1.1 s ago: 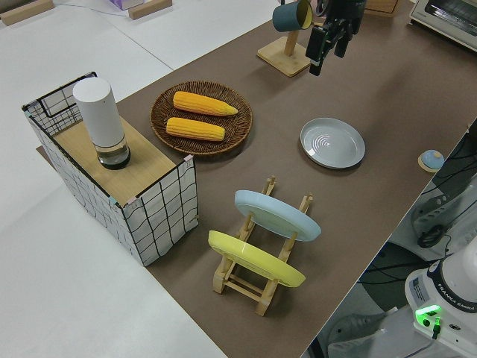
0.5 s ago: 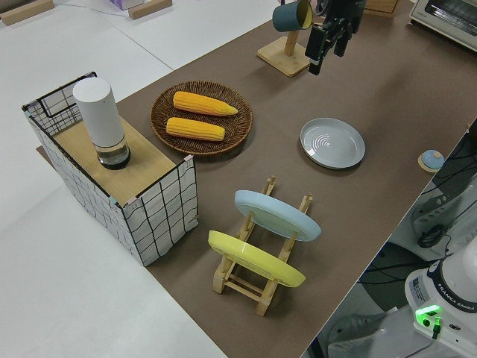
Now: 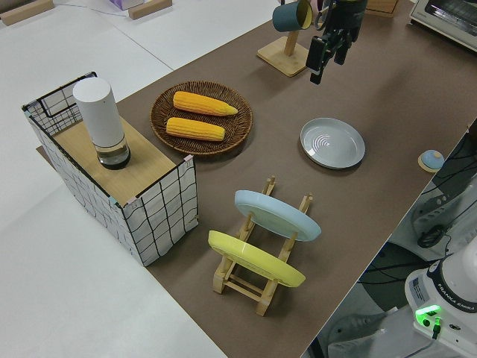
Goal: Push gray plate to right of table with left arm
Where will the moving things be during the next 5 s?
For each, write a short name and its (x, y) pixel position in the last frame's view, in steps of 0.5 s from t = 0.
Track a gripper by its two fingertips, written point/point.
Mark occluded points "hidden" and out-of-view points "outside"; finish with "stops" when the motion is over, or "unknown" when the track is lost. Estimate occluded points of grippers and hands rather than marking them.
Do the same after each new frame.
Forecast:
gray plate: (332, 143) (332, 143) (332, 143) (332, 143) (332, 143) (332, 143) (335, 141) (337, 138) (340, 136) (357, 121) (373, 106)
black robot gripper: (315, 82)/(339, 63) (312, 109)/(334, 89) (309, 136)/(329, 116) (310, 151)/(331, 131) (311, 164)/(331, 144) (311, 167)/(330, 148) (315, 163)/(330, 149) (320, 159)/(329, 149) (324, 154)/(329, 150) (345, 140)/(349, 136) (365, 125)/(369, 121)

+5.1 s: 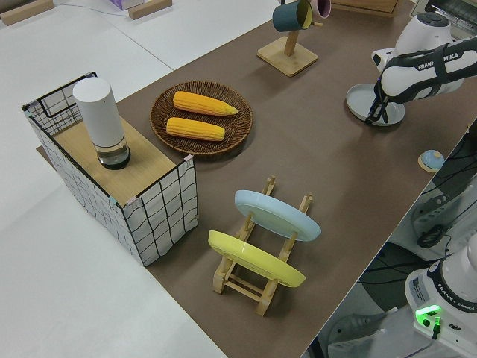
gray plate: (376, 104) (387, 93) (399, 82) (408, 73) stops
black robot gripper: (368, 123)/(372, 119) (381, 112)/(385, 108) (395, 100)/(399, 96) (406, 91)/(410, 86) (406, 93)/(415, 82) (404, 93)/(417, 78) (396, 89)/(409, 73) (387, 86)/(400, 68) (375, 87)/(389, 68) (358, 89)/(375, 69) (338, 89)/(359, 69)

